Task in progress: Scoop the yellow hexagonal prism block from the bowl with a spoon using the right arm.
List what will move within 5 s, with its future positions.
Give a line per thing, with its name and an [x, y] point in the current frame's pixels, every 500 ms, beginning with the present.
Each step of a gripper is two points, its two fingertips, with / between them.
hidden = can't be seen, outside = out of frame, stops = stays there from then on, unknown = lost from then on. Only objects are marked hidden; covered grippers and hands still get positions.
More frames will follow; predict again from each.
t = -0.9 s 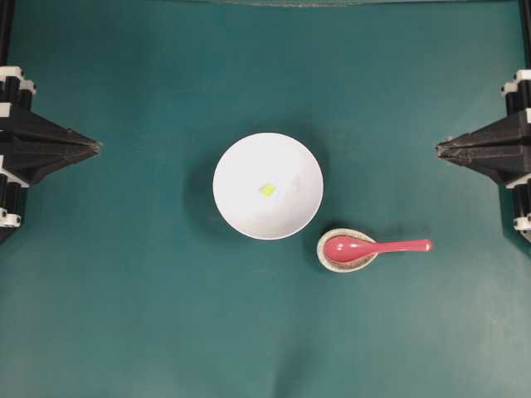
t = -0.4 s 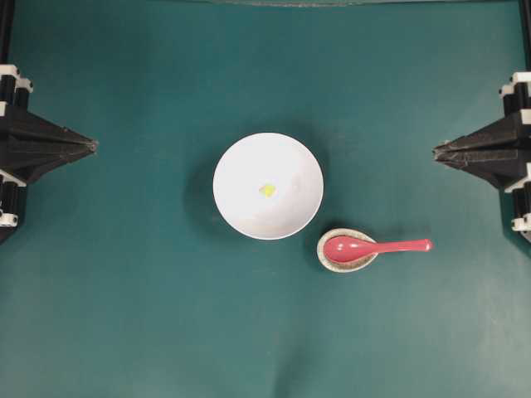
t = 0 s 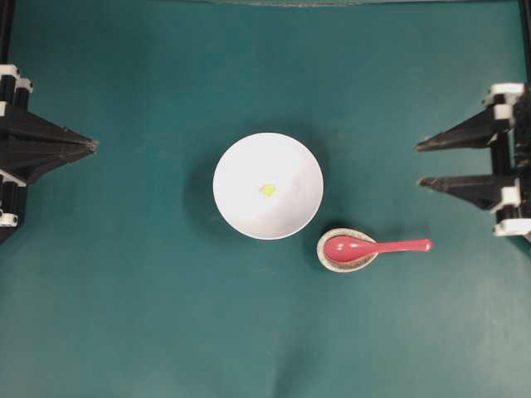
red spoon: [376, 248] [376, 248] [376, 248] [376, 248] [376, 248] [376, 248] [374, 248] [369, 250] [357, 235] [340, 210] [323, 185]
robot's right gripper: [424, 197]/[420, 138] [391, 241]/[383, 189] [388, 266]/[382, 218] [391, 268]/[386, 222] [394, 271]/[389, 227] [392, 270]/[387, 226] [390, 260]/[388, 232] [389, 265]/[384, 236] [372, 240]/[370, 210] [350, 201]/[354, 173] [332, 192]/[336, 164]

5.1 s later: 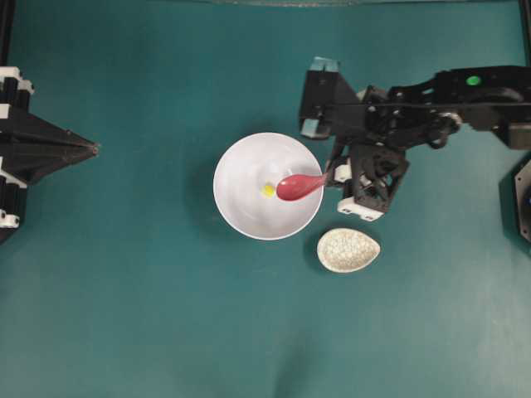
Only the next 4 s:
red spoon: [319, 181] [317, 181] [305, 184] [287, 183] [275, 179] [269, 172] [276, 162] [288, 149] [296, 142]
yellow hexagonal block: [267, 190] [267, 190] [260, 191] [244, 187] [233, 183] [227, 177] [234, 164] [249, 149] [258, 140]
robot's right gripper: [328, 191]/[332, 164] [322, 190]/[328, 163] [312, 193]/[318, 167] [285, 190]/[291, 164] [277, 186]/[283, 160] [270, 179]/[276, 152] [281, 167]/[287, 137] [316, 157]/[320, 125] [317, 156]/[321, 124]

